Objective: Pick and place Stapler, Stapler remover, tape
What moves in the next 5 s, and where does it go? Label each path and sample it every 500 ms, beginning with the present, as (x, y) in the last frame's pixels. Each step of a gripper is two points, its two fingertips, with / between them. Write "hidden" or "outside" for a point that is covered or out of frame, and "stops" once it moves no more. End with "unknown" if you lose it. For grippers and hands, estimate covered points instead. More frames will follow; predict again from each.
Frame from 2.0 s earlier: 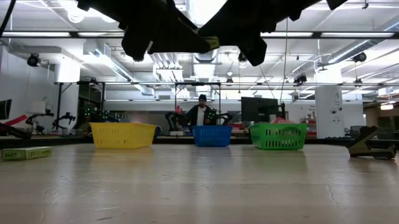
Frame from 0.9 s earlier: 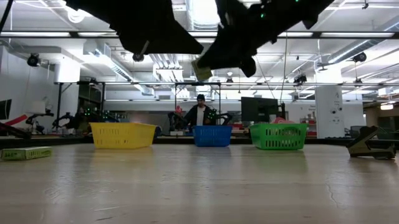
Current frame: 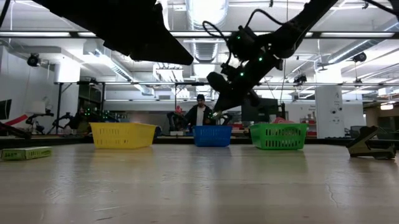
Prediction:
small green staple box: (218, 115) (218, 126) hidden hidden hidden hidden hidden hidden hidden hidden hidden
small green staple box: (26, 153) (26, 153) (26, 153) (26, 153) (26, 153) (26, 153) (26, 153) (26, 153) (26, 153) (26, 153) (41, 139)
robot's left gripper: (175, 52)/(192, 59) (173, 66)/(185, 75) (162, 76)/(172, 84) (78, 112)/(61, 124) (45, 120)/(6, 138) (40, 130)/outside (38, 143)/(3, 150) (45, 148)/(11, 154) (42, 152)/(8, 162) (44, 155)/(20, 161) (59, 148)/(37, 154)
robot's right gripper: (216, 110)/(218, 110) (218, 122)/(221, 122) (209, 108)/(218, 110) (209, 69)/(215, 75) (219, 41)/(222, 52) (220, 38)/(223, 50) (221, 41)/(225, 53) (222, 40)/(225, 52) (222, 43)/(225, 56) (229, 58)/(234, 72) (223, 52)/(228, 66)

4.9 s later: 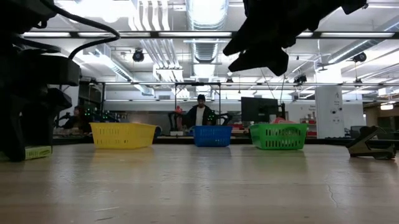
small green staple box: (26, 152) (100, 87) (160, 46) (182, 41) (189, 37) (193, 38) (198, 50) (211, 88) (214, 115) hidden hidden
robot's left gripper: (47, 154)/(22, 160) (130, 84)/(124, 90) (175, 27)/(177, 39) (188, 30)/(192, 46) (196, 23)/(202, 36) (198, 23)/(204, 36) (195, 16)/(204, 29) (181, 29)/(199, 30) (175, 42)/(193, 43) (170, 55)/(183, 61) (155, 89)/(152, 91)
robot's right gripper: (226, 56)/(231, 70) (218, 42)/(222, 59) (205, 24)/(209, 42) (200, 17)/(205, 37) (187, 27)/(194, 45) (186, 35)/(190, 45) (190, 48)/(191, 51) (202, 79)/(203, 81) (211, 111)/(214, 113) (205, 113)/(212, 116) (216, 85)/(220, 92)

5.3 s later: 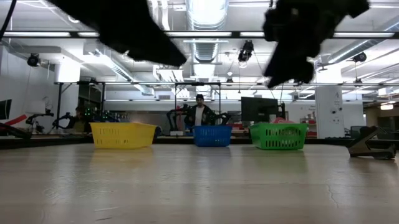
grey and black stapler: (370, 146) (370, 146) (370, 146) (370, 146) (371, 146) (372, 146) (372, 141) (346, 116) (302, 78) (281, 57) (277, 54)
robot's left gripper: (180, 65)/(187, 61) (210, 34)/(227, 19) (213, 34)/(230, 17) (212, 38)/(228, 20) (212, 39)/(228, 23) (211, 41)/(227, 24) (211, 42)/(227, 26) (208, 46)/(220, 40) (228, 20)/(231, 33) (281, 17)/(290, 39) (287, 17)/(293, 36)
robot's right gripper: (260, 76)/(263, 86) (323, 94)/(322, 100) (356, 107)/(359, 111) (357, 107)/(362, 114) (367, 120)/(374, 130) (371, 128)/(378, 137) (372, 130)/(373, 131) (333, 97)/(333, 98) (305, 67)/(305, 67) (283, 44)/(283, 44) (280, 39)/(280, 40)

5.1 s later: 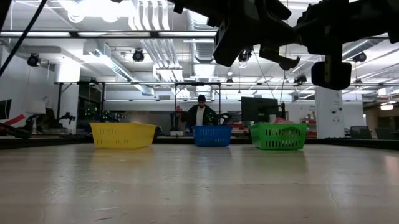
grey and black stapler: (277, 53) (276, 47) (277, 47) (278, 48) (252, 65) (218, 87) (189, 98) (148, 91) (138, 111) (132, 124) hidden
robot's left gripper: (286, 18)/(293, 37) (286, 23)/(291, 36) (286, 29)/(288, 35) (290, 32)/(291, 34) (291, 34)/(291, 35) (235, 73)/(235, 75) (200, 85)/(200, 86) (156, 79)/(156, 80) (131, 113)/(131, 113) (133, 115)/(135, 115) (140, 110)/(145, 110)
robot's right gripper: (280, 40)/(280, 40) (279, 35)/(279, 35) (279, 34)/(279, 34) (280, 35)/(280, 35) (273, 41)/(274, 43) (269, 28)/(269, 45) (271, 30)/(270, 49) (271, 36)/(270, 52) (271, 38)/(270, 54) (270, 44)/(270, 57) (271, 45)/(271, 59)

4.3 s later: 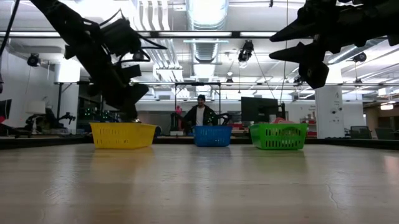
mint green stapler: hidden hidden hidden hidden hidden hidden hidden (54, 126) (88, 87) (128, 65) (134, 101)
robot's left gripper: (133, 113)/(134, 113) (133, 114)/(137, 115) (141, 95)/(142, 88) (66, 80)/(44, 70) outside outside outside outside (124, 56)/(124, 56) (128, 48)/(128, 48) (128, 96)/(129, 96)
robot's right gripper: (270, 43)/(269, 56) (271, 45)/(271, 59) (271, 46)/(271, 58) (271, 46)/(271, 58) (270, 48)/(270, 57) (270, 50)/(270, 57) (270, 49)/(270, 58) (270, 50)/(270, 57) (270, 52)/(270, 60) (270, 58)/(270, 63) (270, 57)/(271, 63)

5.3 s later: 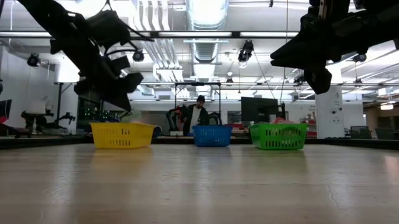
mint green stapler: (129, 115) (127, 128) hidden hidden hidden hidden hidden hidden hidden hidden hidden
robot's left gripper: (128, 106)/(129, 106) (131, 120)/(132, 121) (133, 117)/(138, 118) (123, 103)/(121, 99) (49, 109)/(32, 100) outside outside outside outside outside (82, 121)/(81, 122)

